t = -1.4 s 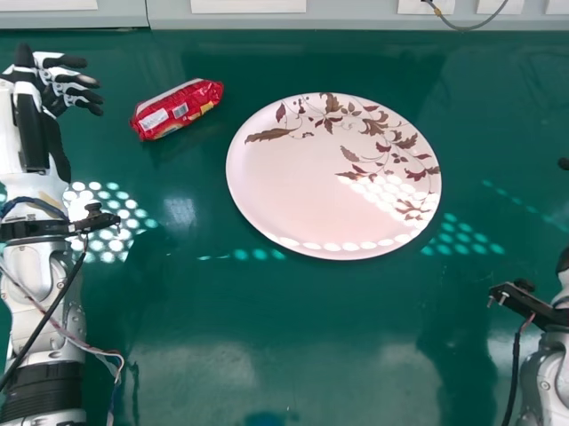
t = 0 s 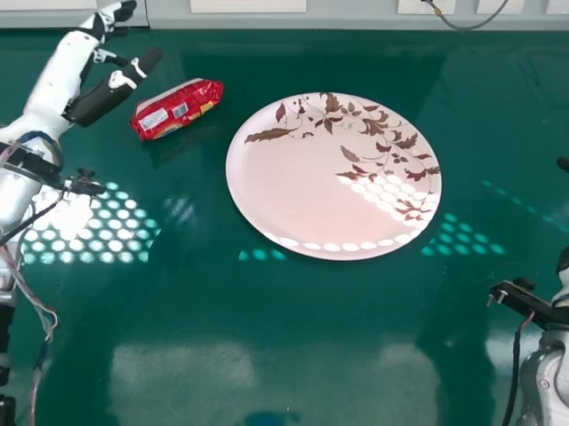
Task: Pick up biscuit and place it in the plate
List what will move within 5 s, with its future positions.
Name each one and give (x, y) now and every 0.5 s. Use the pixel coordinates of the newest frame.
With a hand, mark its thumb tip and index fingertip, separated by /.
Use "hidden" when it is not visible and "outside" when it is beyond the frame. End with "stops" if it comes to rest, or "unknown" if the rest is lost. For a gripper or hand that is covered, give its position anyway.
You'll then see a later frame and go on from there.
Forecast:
red biscuit packet: (176, 109) (176, 109) (176, 109) (176, 109) (176, 110) (174, 113) (178, 114) (192, 101) (219, 94) (266, 95) (316, 105)
left hand: (158, 53)/(134, 4) (189, 79)/(164, 41) (197, 101)/(171, 62) (203, 116)/(177, 77) (204, 117)/(176, 82) (198, 110)/(171, 90) (199, 104)/(176, 89) (212, 90)/(187, 75) (239, 81)/(214, 64) (288, 82)/(266, 60) (340, 93)/(320, 66)

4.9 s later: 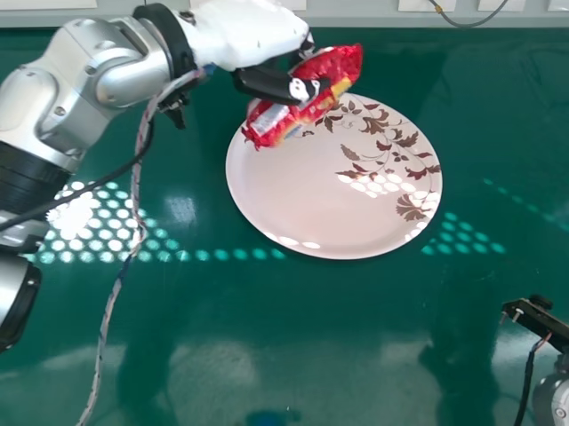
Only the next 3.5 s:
red biscuit packet: (303, 96) (343, 148) (340, 157) (342, 166) (345, 174) (346, 176) stops
left hand: (327, 83)/(307, 57) (366, 138)/(350, 109) (359, 147)/(347, 118) (356, 146)/(359, 94) (352, 146)/(371, 69) (319, 81)/(315, 56) (238, 64)/(250, 75) (186, 76)/(207, 90)

